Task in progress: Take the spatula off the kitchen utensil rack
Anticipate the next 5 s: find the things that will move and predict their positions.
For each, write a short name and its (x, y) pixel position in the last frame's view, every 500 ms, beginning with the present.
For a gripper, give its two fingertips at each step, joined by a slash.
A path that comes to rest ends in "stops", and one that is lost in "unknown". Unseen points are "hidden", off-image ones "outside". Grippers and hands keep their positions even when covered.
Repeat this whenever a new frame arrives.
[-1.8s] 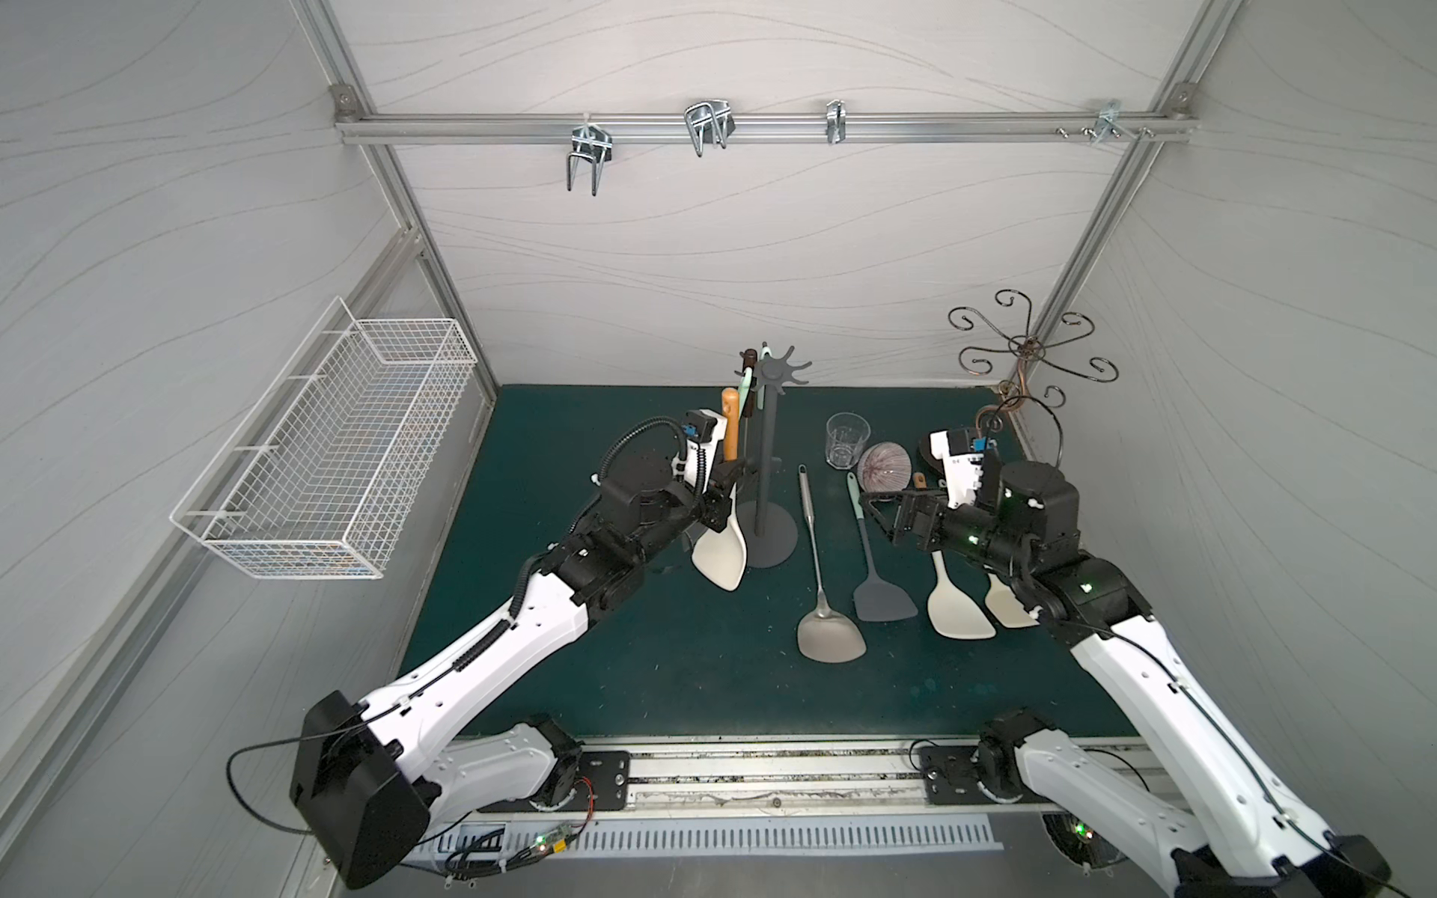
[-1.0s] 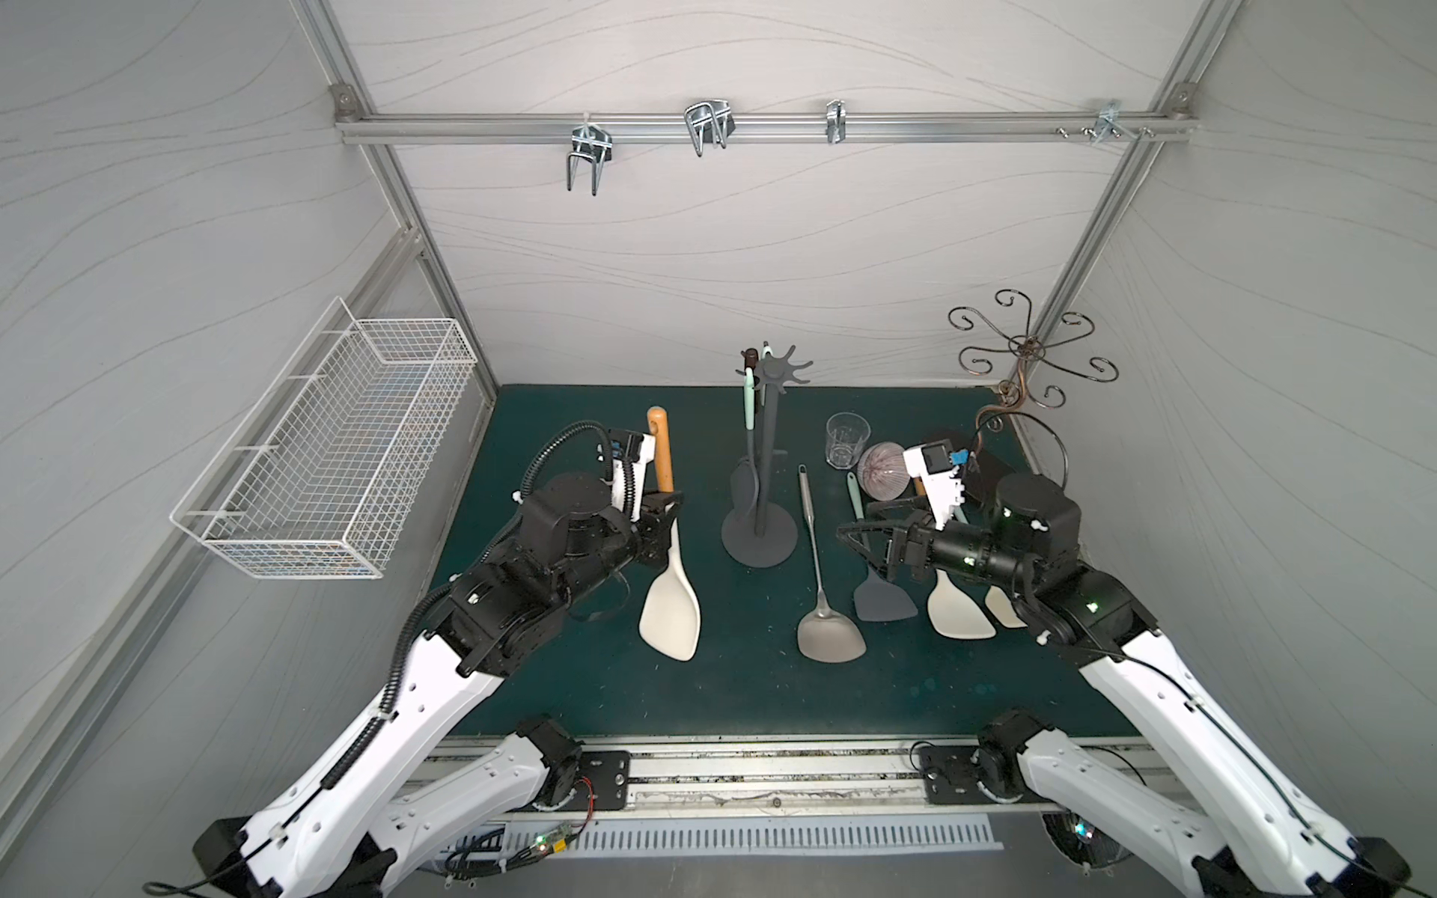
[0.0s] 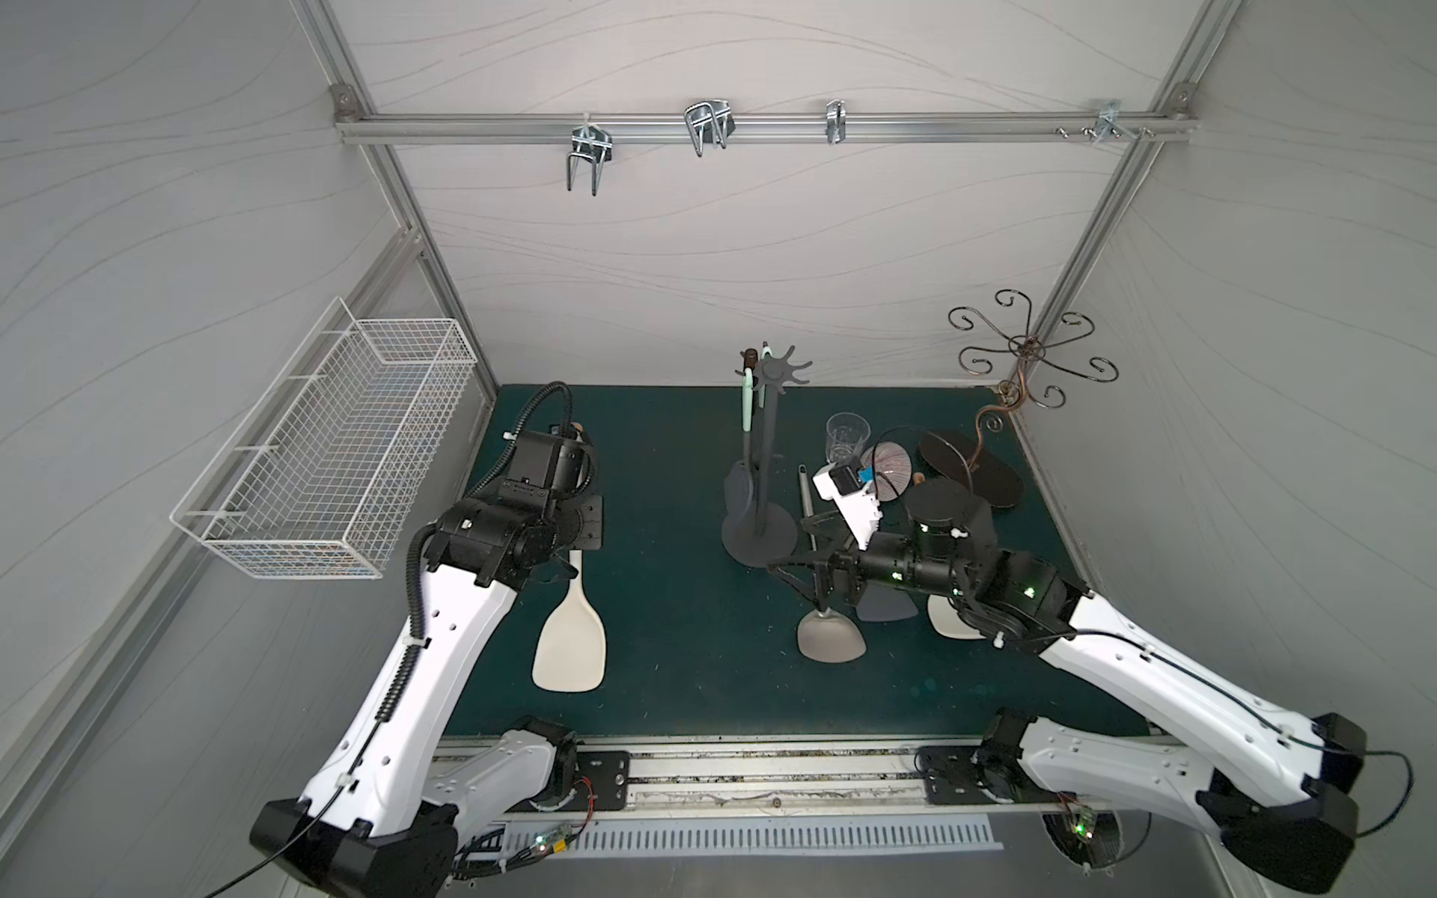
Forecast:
cream spatula with wooden handle: (573, 586) (532, 584) (520, 588) (510, 587) (514, 584) (521, 586) (521, 586) (521, 586) (521, 586) (521, 586) hidden
left gripper: (586, 534)/(570, 534) (548, 523)/(532, 523) (540, 525)/(524, 525) (524, 525)/(508, 525) (530, 525)/(515, 525) (544, 524)/(524, 524) (560, 517)/(523, 515) (574, 517)/(545, 506) (588, 518)/(567, 496) (628, 513)/(615, 486) (695, 498)/(689, 474)
right gripper: (788, 590)/(768, 566) (752, 597)/(734, 577) (755, 609)/(738, 589) (767, 621)/(751, 601) (760, 616)/(745, 596) (756, 612)/(740, 592) (759, 610)/(743, 590) (782, 610)/(766, 587) (805, 609)/(789, 585) (828, 587)/(813, 563) (844, 550)/(830, 526)

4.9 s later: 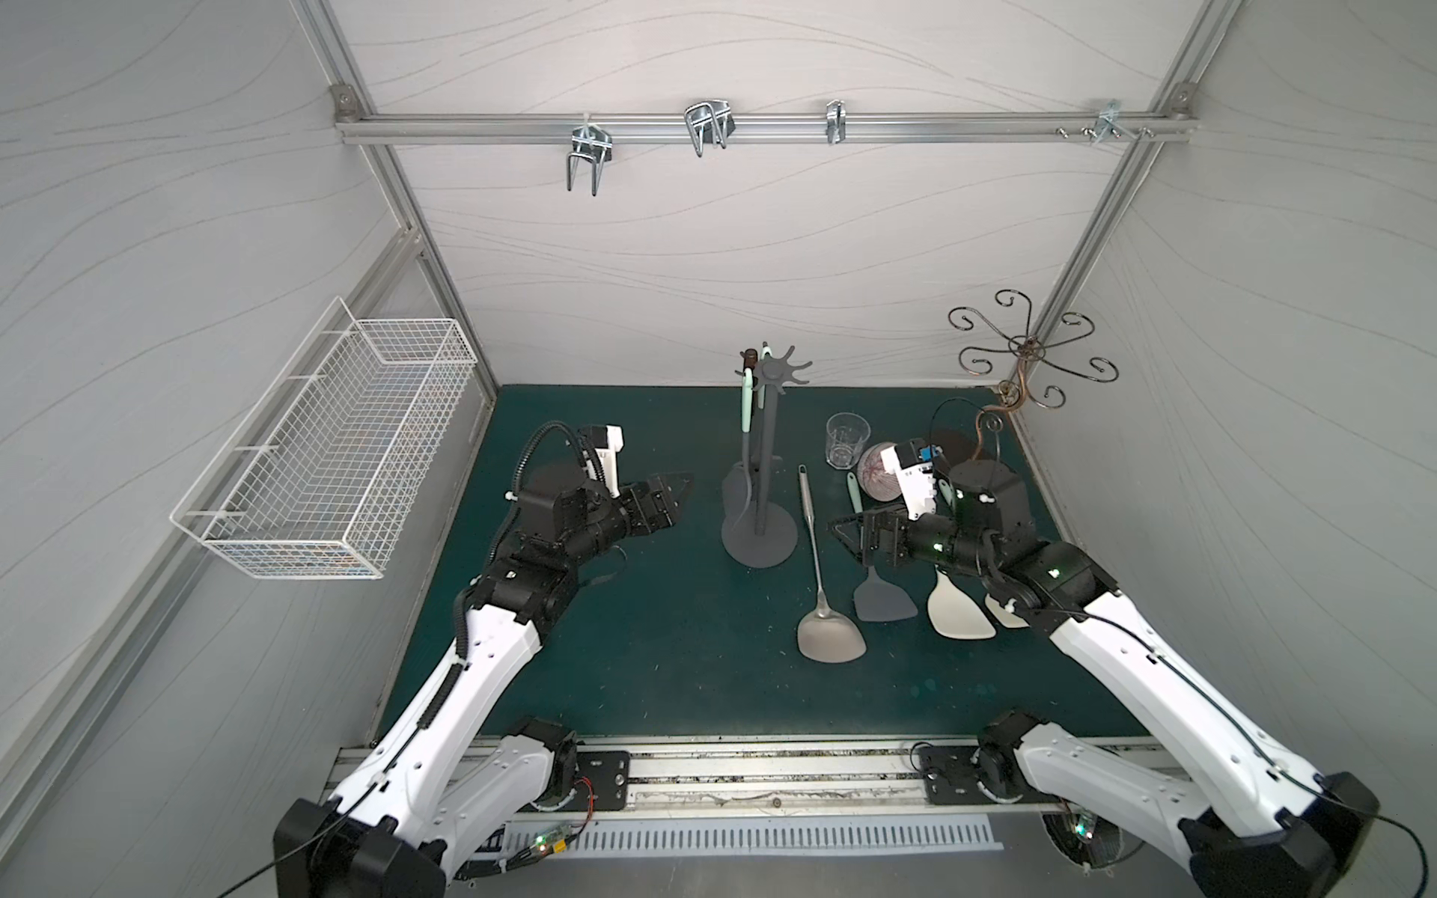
grey spatula with mint handle: (741, 453) (741, 453) (741, 453) (741, 453) (741, 453) (741, 454) (741, 461) (726, 474) (699, 477) (669, 496) (640, 528)
left gripper: (689, 501)/(683, 476) (720, 486)/(713, 466) (740, 470)/(732, 452) (746, 457)/(739, 439) (749, 452)/(744, 437) (753, 451)/(748, 443) (753, 453)/(748, 447) (739, 463)/(734, 456) (709, 466)/(701, 459) (679, 481)/(667, 476) (652, 511)/(638, 508)
right gripper: (844, 550)/(831, 525) (841, 550)/(828, 527) (835, 547)/(821, 525) (826, 544)/(813, 522) (819, 540)/(806, 521) (815, 536)/(801, 518) (813, 534)/(800, 516) (815, 532)/(802, 514) (815, 532)/(802, 514) (806, 537)/(792, 519) (790, 551)/(775, 531)

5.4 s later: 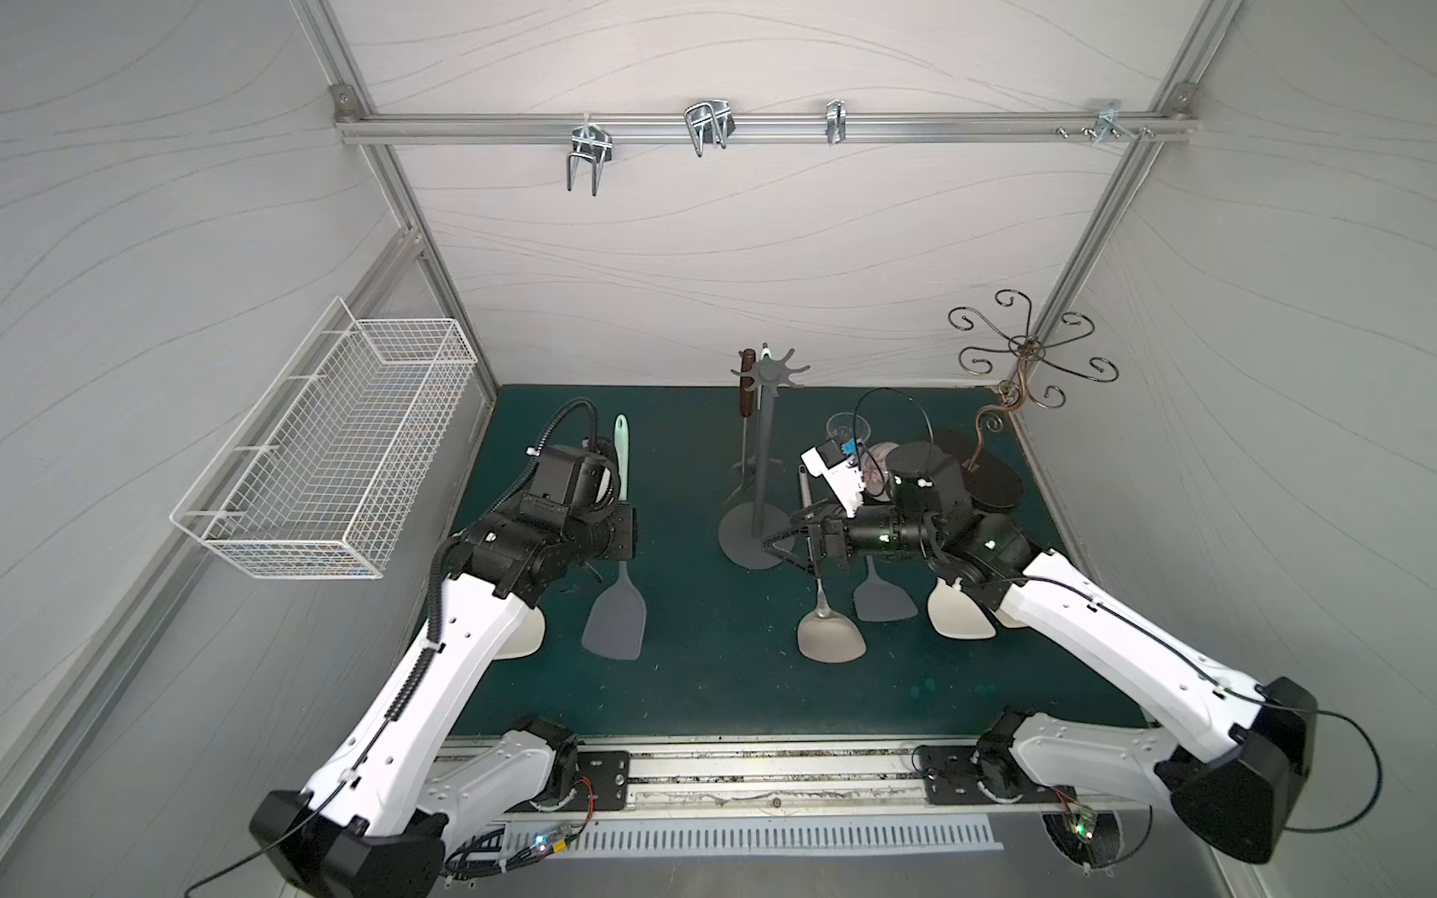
grey spatula with mint handle: (617, 555) (596, 563) (595, 551) stops
left gripper: (631, 534)/(615, 534) (608, 538)/(594, 538) (608, 522)/(594, 522) (601, 522)/(588, 522) (600, 525)/(586, 525) (600, 528)/(586, 528) (603, 530)/(584, 530) (616, 530)/(576, 530) (620, 516)/(575, 515) (628, 507)/(608, 487) (657, 511)/(650, 485)
right gripper: (777, 561)/(761, 541) (781, 580)/(767, 562) (780, 591)/(767, 573) (779, 600)/(766, 582) (779, 602)/(766, 584) (779, 603)/(766, 585) (779, 604)/(766, 586) (780, 603)/(767, 585) (789, 601)/(775, 581) (801, 592)/(788, 570) (814, 575)/(801, 552)

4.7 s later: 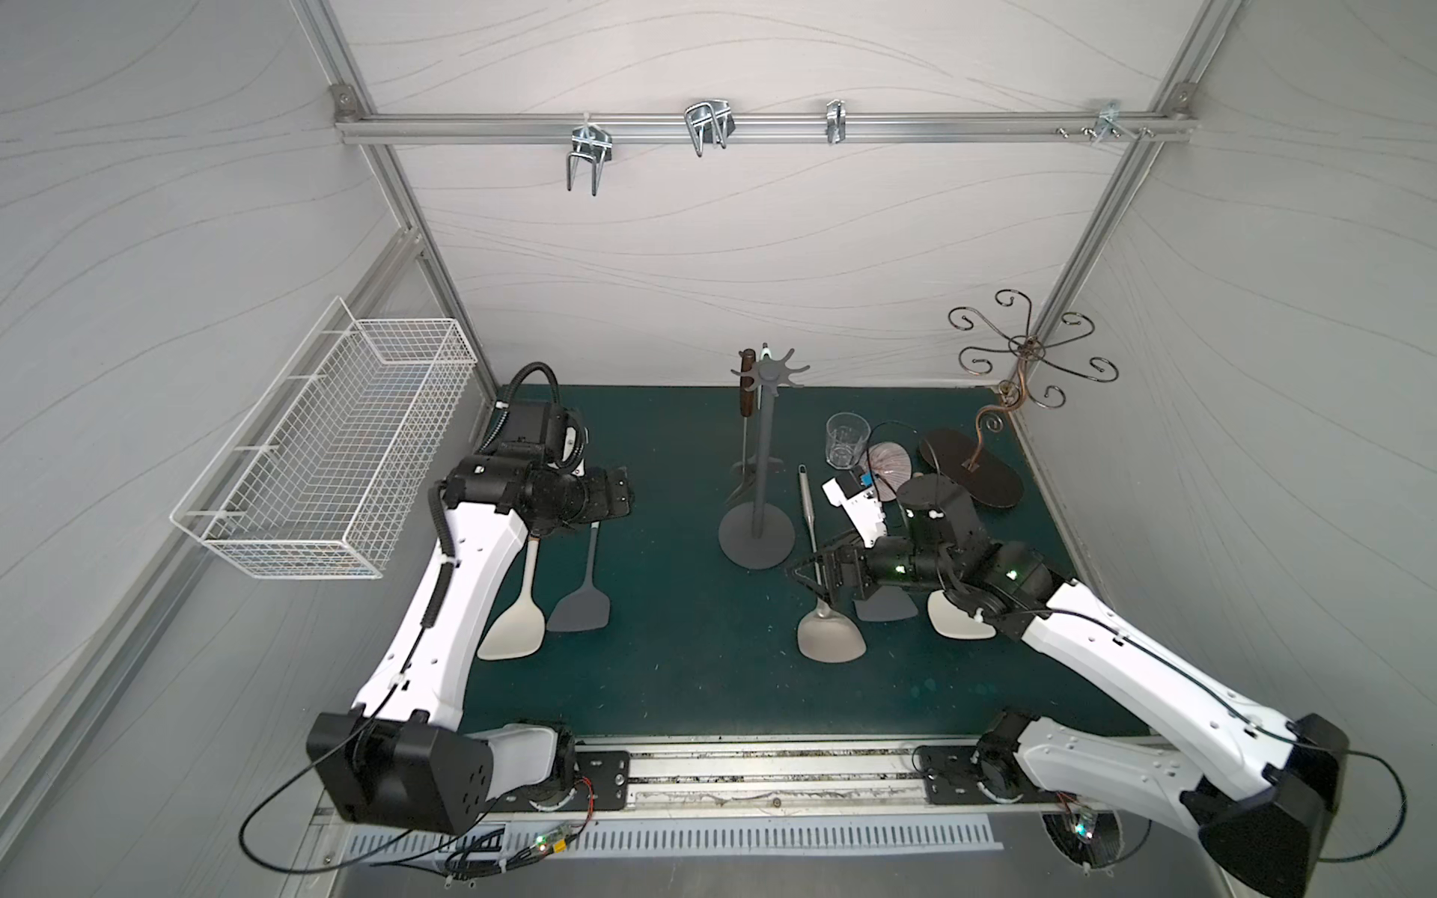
left gripper: (631, 503)/(622, 476) (674, 516)/(669, 492) (710, 528)/(707, 505) (722, 511)/(720, 489) (731, 499)/(729, 478) (737, 483)/(735, 463) (735, 451)/(730, 433) (746, 431)/(742, 415) (750, 430)/(746, 418) (750, 438)/(746, 430) (752, 447)/(748, 440)
right gripper: (806, 588)/(793, 566) (820, 566)/(806, 543) (844, 552)/(831, 530) (839, 551)/(826, 531) (833, 549)/(821, 531) (829, 547)/(818, 532) (830, 546)/(819, 531) (825, 548)/(814, 534) (818, 547)/(807, 531) stops

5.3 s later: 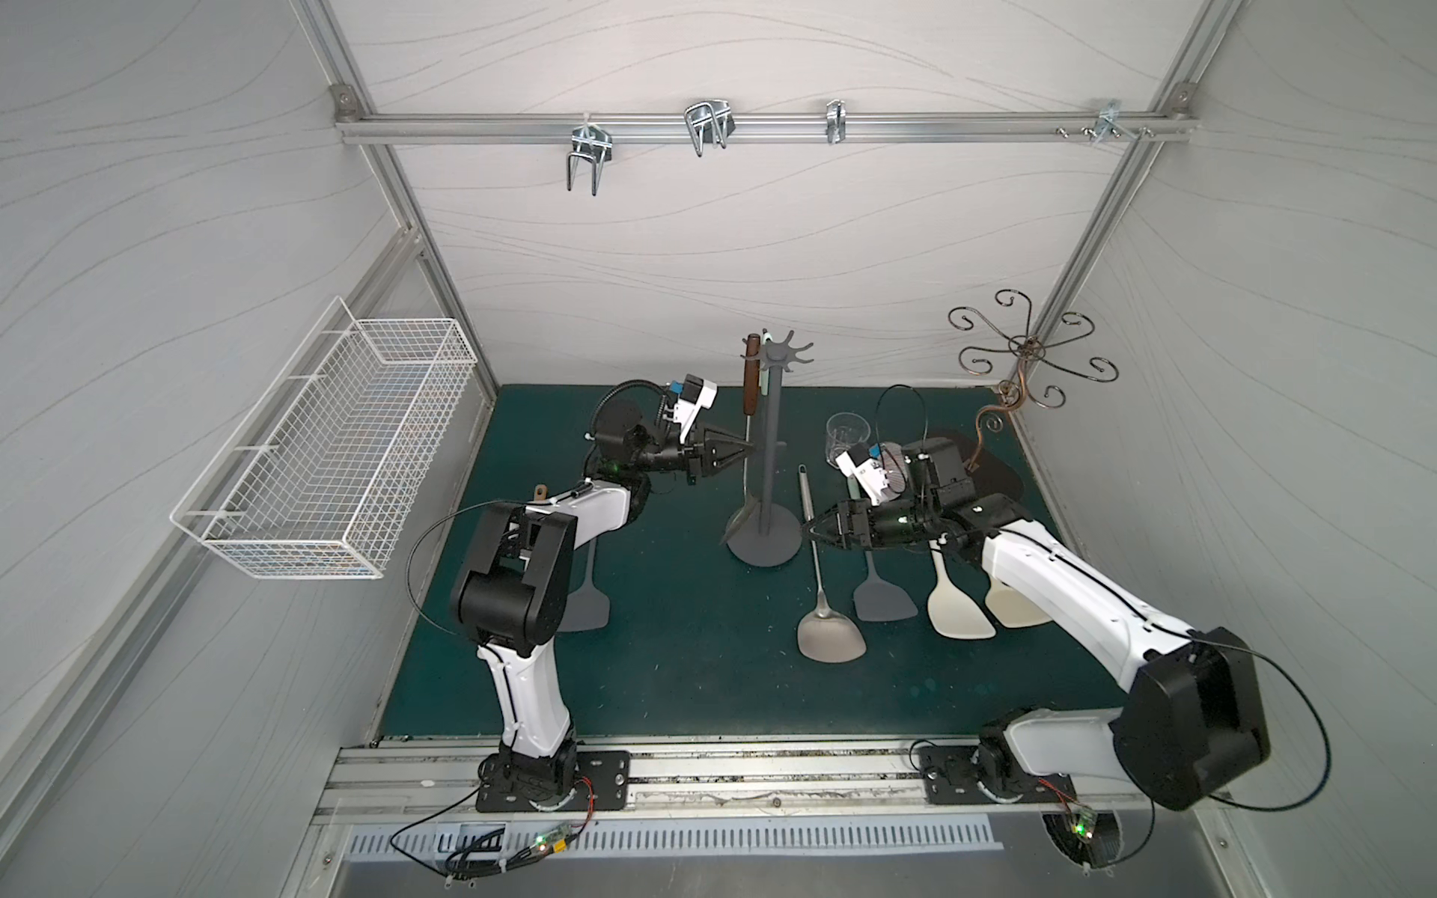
steel spatula with brown handle: (746, 438) (741, 453) (735, 453) (727, 452) (700, 453) (678, 479) (651, 517) (627, 547) (626, 553) (636, 548) (643, 547)
left gripper: (752, 451)/(748, 445) (752, 469)/(748, 462) (745, 465)/(740, 459) (736, 463)/(732, 456) (711, 461)/(705, 454) (685, 476)/(677, 470) (656, 507)/(644, 503) (633, 534)/(618, 533) (631, 536)/(618, 536) (644, 524)/(630, 524) (652, 518)/(638, 518)
right gripper: (811, 541)/(799, 525) (811, 541)/(799, 525) (809, 543)/(797, 527) (808, 543)/(797, 528) (814, 545)/(803, 529) (813, 563)/(800, 546) (820, 578)/(807, 559) (831, 589)/(817, 569) stops

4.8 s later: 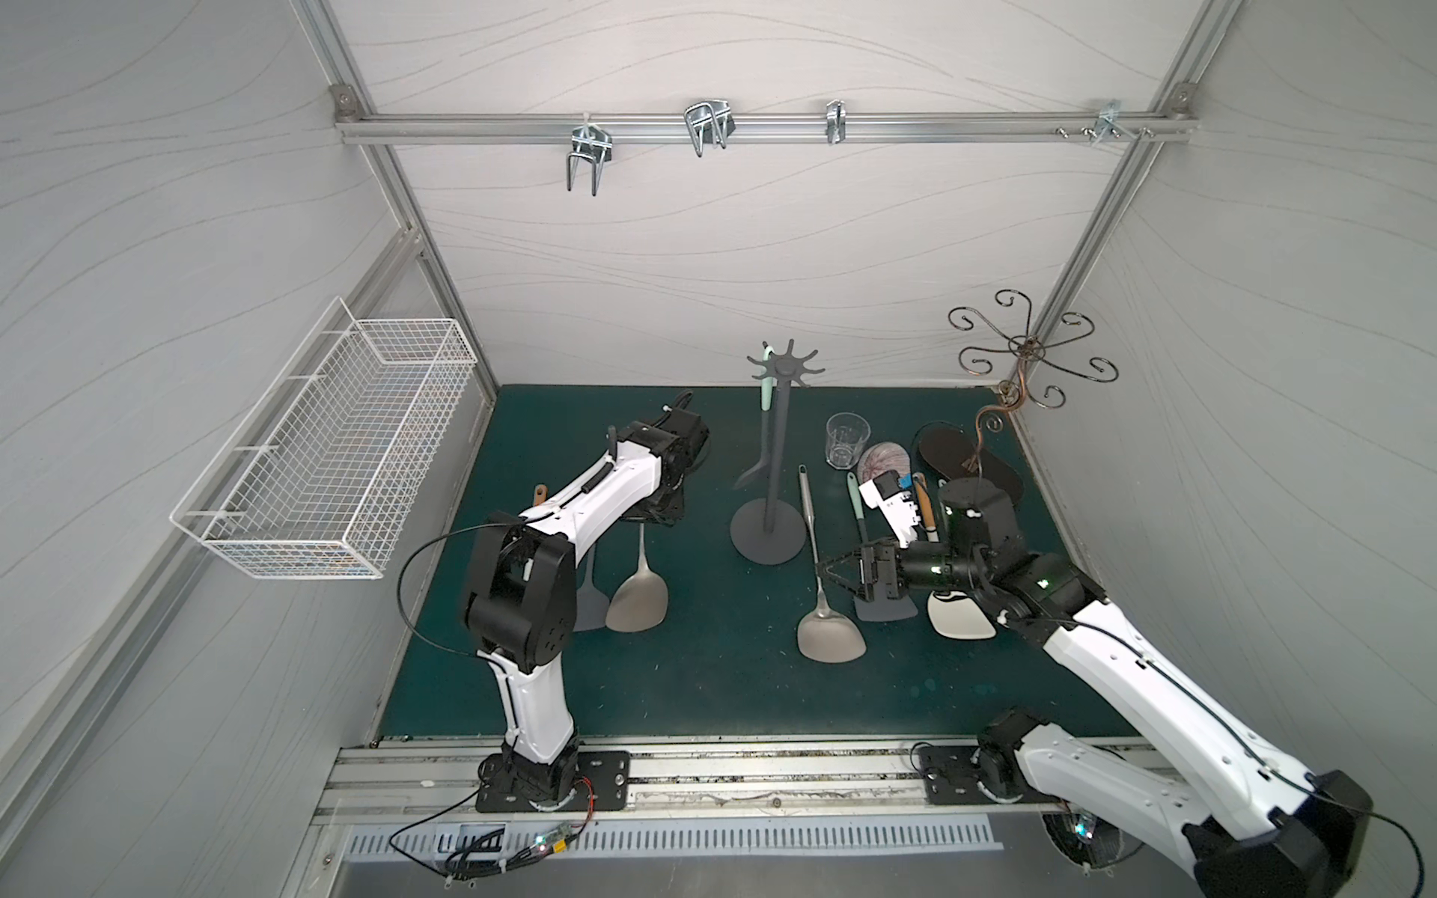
left gripper: (651, 516)/(638, 516) (653, 520)/(640, 520) (655, 524)/(641, 524) (656, 525)/(642, 525) (660, 528)/(640, 528) (670, 528)/(637, 528) (675, 526)/(635, 526) (674, 524)/(633, 524) (668, 527)/(631, 527) (664, 539)/(646, 519) (662, 548)/(658, 512)
right gripper: (829, 588)/(815, 568) (827, 588)/(813, 568) (825, 588)/(811, 568) (824, 588)/(811, 568) (824, 588)/(811, 568) (826, 588)/(812, 568) (829, 589)/(815, 569) (838, 595)/(823, 572) (860, 608)/(843, 578) (876, 602)/(859, 569) (885, 595)/(869, 561)

